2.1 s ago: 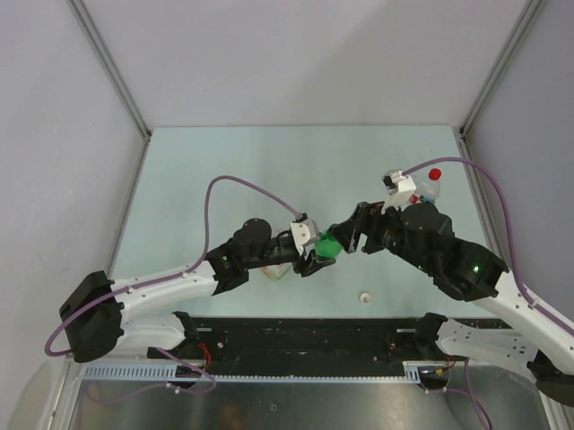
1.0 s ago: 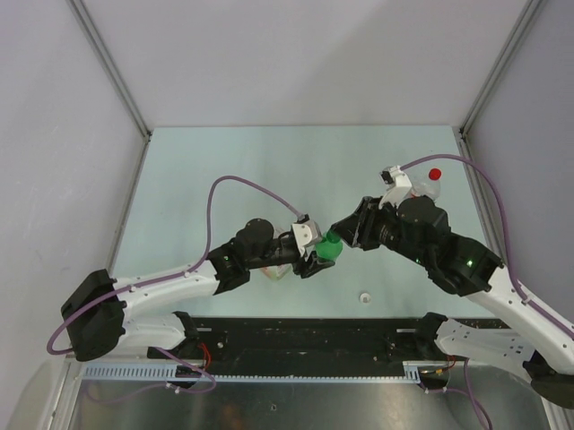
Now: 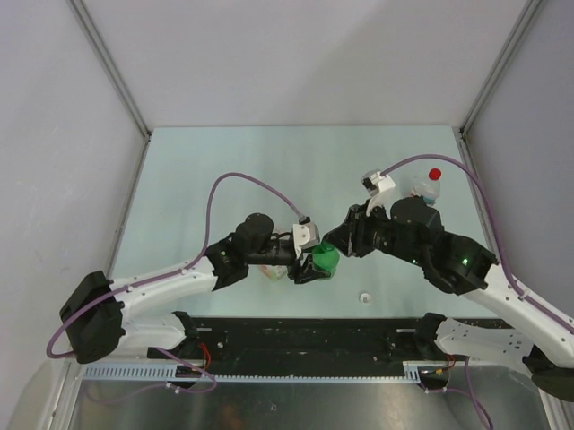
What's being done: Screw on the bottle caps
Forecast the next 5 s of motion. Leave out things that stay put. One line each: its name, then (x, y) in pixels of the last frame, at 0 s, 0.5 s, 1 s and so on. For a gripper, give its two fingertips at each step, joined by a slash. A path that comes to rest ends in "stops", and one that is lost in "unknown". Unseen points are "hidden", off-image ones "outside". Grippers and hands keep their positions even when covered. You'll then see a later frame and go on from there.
green bottle: (326, 259) (326, 261) (326, 263) (326, 263) (326, 264) (326, 267) (320, 281) (319, 284) (320, 265) (320, 245) (322, 245)
dark green bottle cap: (328, 240) (328, 244) (328, 246) (329, 245) (329, 246) (329, 248) (322, 258) (321, 262) (325, 246) (328, 226) (330, 226)
robot's left gripper: (327, 253)/(330, 273) (330, 256)/(331, 277) (330, 256)/(331, 277) (331, 256)/(332, 277) (332, 257)/(332, 278) (330, 259)/(330, 279) (328, 273)/(322, 294) (326, 286)/(316, 305) (322, 252)/(324, 272) (320, 238)/(326, 257) (324, 231)/(329, 250)
robot's right gripper: (326, 236)/(333, 232) (332, 229)/(347, 221) (322, 250)/(335, 238) (324, 250)/(336, 239) (324, 247)/(335, 237) (326, 246)/(333, 240) (318, 262)/(322, 252) (317, 276)/(318, 264) (323, 241)/(331, 235) (327, 223)/(337, 221) (323, 236)/(346, 224)

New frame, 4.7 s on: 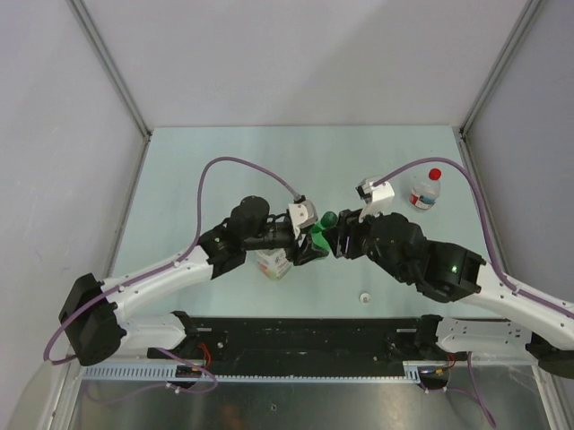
green bottle: (319, 242) (325, 249) (322, 271) (321, 272) (321, 272) (321, 272) (321, 272) (320, 269) (320, 259) (321, 252) (322, 253)
dark green bottle cap: (329, 219) (331, 232) (327, 257) (326, 258) (326, 259) (326, 258) (326, 258) (326, 254) (327, 245) (327, 236) (329, 236)
robot's left gripper: (321, 232)/(328, 251) (329, 242)/(330, 263) (330, 265)/(323, 286) (329, 266)/(322, 288) (329, 266)/(322, 287) (329, 266)/(322, 287) (329, 266)/(322, 287) (329, 264)/(323, 285) (324, 253)/(323, 274) (321, 241)/(326, 262) (324, 246)/(329, 267)
robot's right gripper: (325, 230)/(341, 224) (330, 248)/(351, 225) (337, 285)/(341, 251) (324, 276)/(328, 247) (322, 266)/(326, 246) (322, 263)/(327, 243) (321, 263)/(326, 244) (321, 259)/(325, 248) (322, 250)/(328, 240) (321, 235)/(329, 228) (323, 239)/(331, 230)

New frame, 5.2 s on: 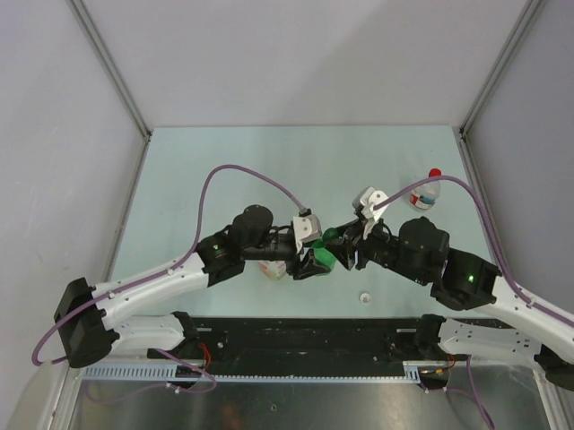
green bottle: (323, 254) (325, 251) (329, 246) (330, 248) (331, 245) (331, 244) (332, 244) (331, 246) (327, 264) (326, 265) (326, 268)
dark green bottle cap: (330, 236) (332, 236) (335, 233) (339, 235) (340, 230) (340, 230) (340, 230) (340, 231) (341, 237) (337, 253) (336, 256)
robot's left gripper: (325, 247)/(330, 267) (326, 246)/(330, 266) (332, 240)/(335, 262) (331, 241)/(336, 262) (331, 237)/(337, 257) (331, 238)/(337, 257) (331, 238)/(337, 257) (331, 239)/(337, 258) (327, 257)/(327, 278) (327, 257)/(326, 278) (326, 261)/(325, 282)
robot's right gripper: (322, 242)/(331, 231) (317, 254)/(333, 230) (327, 256)/(349, 227) (341, 240)/(364, 221) (337, 232)/(359, 223) (336, 230)/(352, 224) (336, 228)/(350, 223) (337, 229)/(347, 225) (337, 237)/(345, 233) (336, 255)/(344, 251) (333, 257)/(341, 252)

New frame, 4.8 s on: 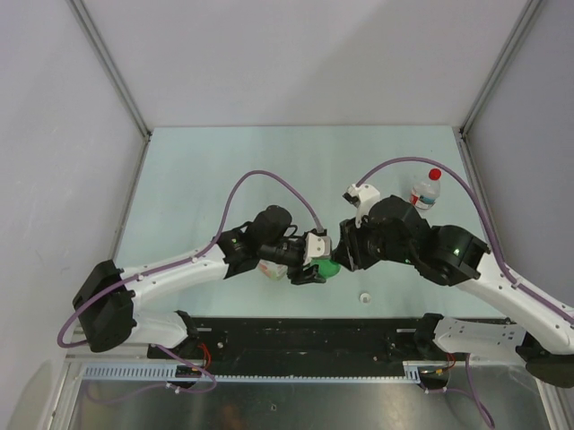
green bottle: (326, 267) (324, 271) (319, 267) (319, 266) (321, 259) (322, 248) (324, 241) (330, 247) (329, 263) (328, 268) (326, 270)
dark green bottle cap: (336, 255) (335, 259) (337, 260) (334, 256) (334, 249) (335, 238) (339, 231) (344, 236) (341, 254) (339, 261) (338, 263)
robot's left gripper: (326, 260)/(326, 281) (325, 264)/(324, 285) (321, 261)/(320, 282) (318, 259)/(319, 279) (319, 254)/(321, 274) (318, 241)/(323, 261) (327, 233)/(332, 253) (333, 240)/(336, 261) (332, 259)/(330, 280) (331, 263)/(328, 285) (330, 264)/(328, 286)
robot's right gripper: (334, 256)/(342, 251) (332, 260)/(339, 254) (336, 260)/(343, 255) (331, 255)/(339, 250) (331, 250)/(339, 247) (329, 241)/(340, 239) (324, 242)/(346, 235) (340, 246)/(365, 223) (346, 275)/(355, 239) (341, 276)/(343, 251) (336, 274)/(337, 255)

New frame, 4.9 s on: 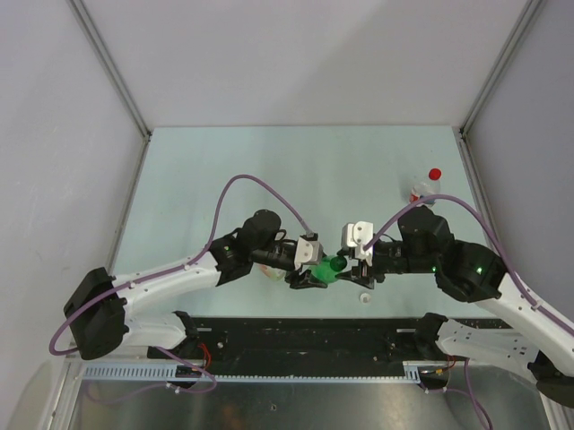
green bottle: (326, 270) (326, 268) (326, 251) (328, 239) (328, 234) (328, 235) (329, 237) (331, 244) (330, 255) (327, 268) (323, 274)
dark green bottle cap: (338, 263) (338, 261) (337, 241) (338, 228) (339, 222) (340, 222) (341, 223) (339, 229) (335, 237) (333, 245) (331, 249)
robot's left gripper: (330, 264)/(328, 286) (329, 265)/(326, 287) (323, 243)/(328, 263) (323, 229)/(331, 249) (326, 227)/(334, 246) (329, 229)/(337, 248) (332, 231)/(339, 251) (336, 238)/(341, 258) (337, 248)/(339, 268) (330, 264)/(330, 283) (330, 267)/(327, 287)
robot's right gripper: (336, 275)/(337, 254) (335, 269)/(337, 257) (333, 242)/(339, 235) (335, 225)/(344, 222) (331, 226)/(345, 220) (328, 229)/(346, 219) (328, 228)/(346, 218) (330, 227)/(344, 219) (329, 231)/(338, 225) (320, 247)/(326, 236) (316, 264)/(322, 246)

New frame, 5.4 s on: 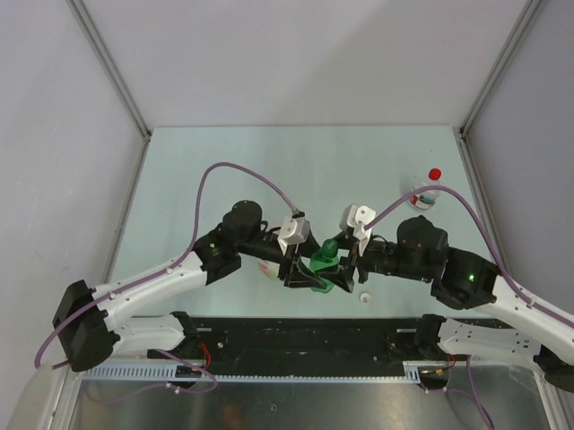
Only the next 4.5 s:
green bottle: (324, 270) (327, 263) (330, 256) (330, 253) stops
dark green bottle cap: (330, 247) (334, 242) (338, 237) (337, 233) stops
robot's left gripper: (331, 263)/(327, 284) (333, 252)/(331, 274) (336, 250)/(335, 270) (334, 247)/(335, 267) (335, 242)/(336, 263) (335, 242)/(336, 263) (335, 242)/(336, 263) (334, 239)/(337, 259) (334, 241)/(336, 261) (334, 246)/(335, 266)
robot's right gripper: (316, 270)/(325, 244) (334, 270)/(351, 235) (332, 241)/(355, 214) (317, 219)/(339, 203) (323, 231)/(341, 212) (324, 242)/(339, 219) (326, 244)/(340, 220) (329, 250)/(343, 226) (338, 247)/(354, 223) (312, 237)/(330, 213)

